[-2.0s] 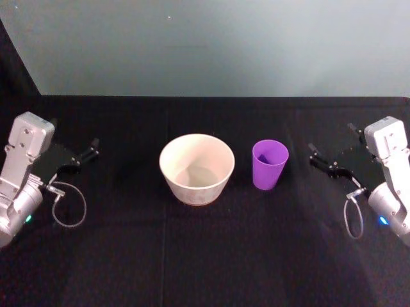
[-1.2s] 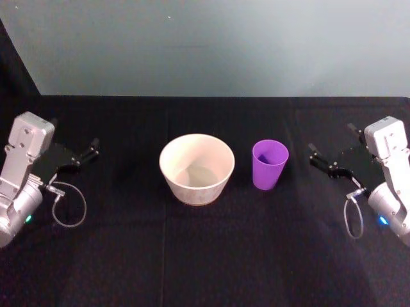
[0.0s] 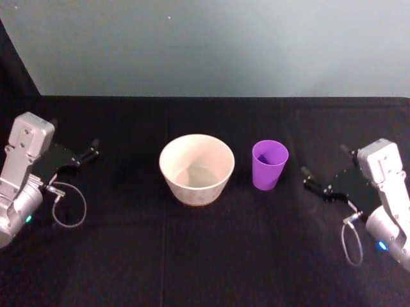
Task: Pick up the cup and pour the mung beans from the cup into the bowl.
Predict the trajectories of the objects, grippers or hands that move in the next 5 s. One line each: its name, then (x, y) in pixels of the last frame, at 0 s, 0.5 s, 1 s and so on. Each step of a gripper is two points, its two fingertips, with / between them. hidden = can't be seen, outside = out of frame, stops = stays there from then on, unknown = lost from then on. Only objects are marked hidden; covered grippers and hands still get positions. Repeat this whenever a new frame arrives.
purple plastic cup: (269, 164) (269, 164) (269, 164) (269, 164) (269, 164) (269, 164) (270, 164) (275, 154) (274, 125) stops
robot's right gripper: (305, 173)/(341, 151) (274, 190)/(306, 168) (258, 176)/(290, 156) (250, 171)/(280, 153) (247, 170)/(277, 152) (246, 167)/(277, 150) (250, 165)/(274, 151) (255, 154)/(279, 141) (253, 126)/(278, 111) stops

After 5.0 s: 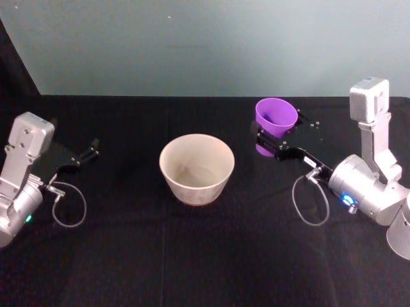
purple plastic cup: (274, 126) (274, 126) (274, 126) (274, 126) (274, 126) (274, 126) (273, 126) (272, 126) (269, 127) (252, 130) (237, 127)
robot's right gripper: (253, 127)/(278, 112) (253, 127)/(278, 112) (253, 127)/(278, 112) (253, 127)/(278, 112) (253, 127)/(278, 112) (253, 127)/(278, 112) (253, 127)/(278, 112) (253, 127)/(278, 112) (249, 130)/(273, 113) (237, 141)/(258, 115) (223, 139)/(235, 109)

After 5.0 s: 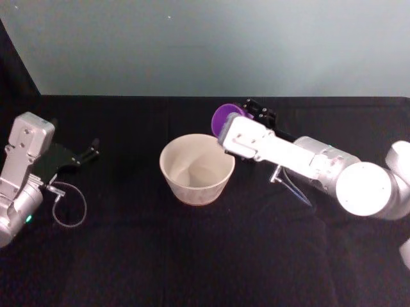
purple plastic cup: (237, 127) (230, 127) (224, 129) (221, 130) (221, 131) (221, 134) (219, 136) (218, 137) (217, 138) stops
green mung beans: hidden hidden hidden (213, 139) (213, 141) (211, 145) (207, 152) (203, 160) (199, 168) (198, 171) (196, 174)
robot's right gripper: (223, 139)/(235, 109) (218, 139)/(221, 108) (215, 144)/(212, 113) (215, 145)/(209, 116) (215, 145)/(208, 117) (215, 148)/(207, 120) (216, 152)/(207, 124) (214, 152)/(203, 125) (213, 152)/(201, 125) (212, 151)/(199, 126) (213, 150)/(198, 127)

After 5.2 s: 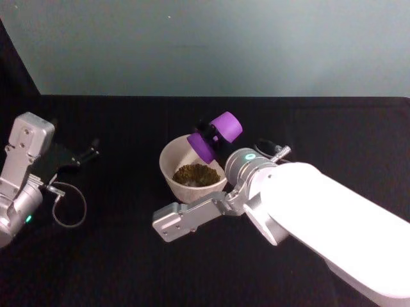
purple plastic cup: (214, 138) (214, 137) (215, 131) (220, 118) (227, 101) (236, 84) (243, 75) (245, 80) (254, 98) (261, 117) (260, 140)
robot's right gripper: (214, 151)/(198, 127) (214, 150)/(196, 128) (213, 149)/(196, 127) (213, 136)/(203, 108) (217, 111)/(224, 78) (220, 94)/(239, 64) (222, 85)/(246, 62) (221, 86)/(246, 63) (232, 96)/(255, 72) (243, 124)/(265, 105) (244, 147)/(265, 132)

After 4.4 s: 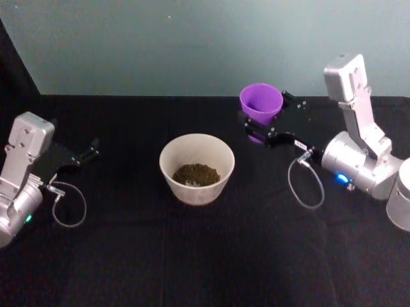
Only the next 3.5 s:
purple plastic cup: (261, 112) (260, 135) (259, 158) (261, 160) (262, 163) stops
robot's right gripper: (241, 118)/(264, 98) (245, 142)/(267, 127) (241, 159)/(261, 145) (240, 166)/(268, 146) (250, 137)/(281, 116) (297, 125)/(332, 111) (309, 153)/(345, 141) (310, 151)/(346, 140)

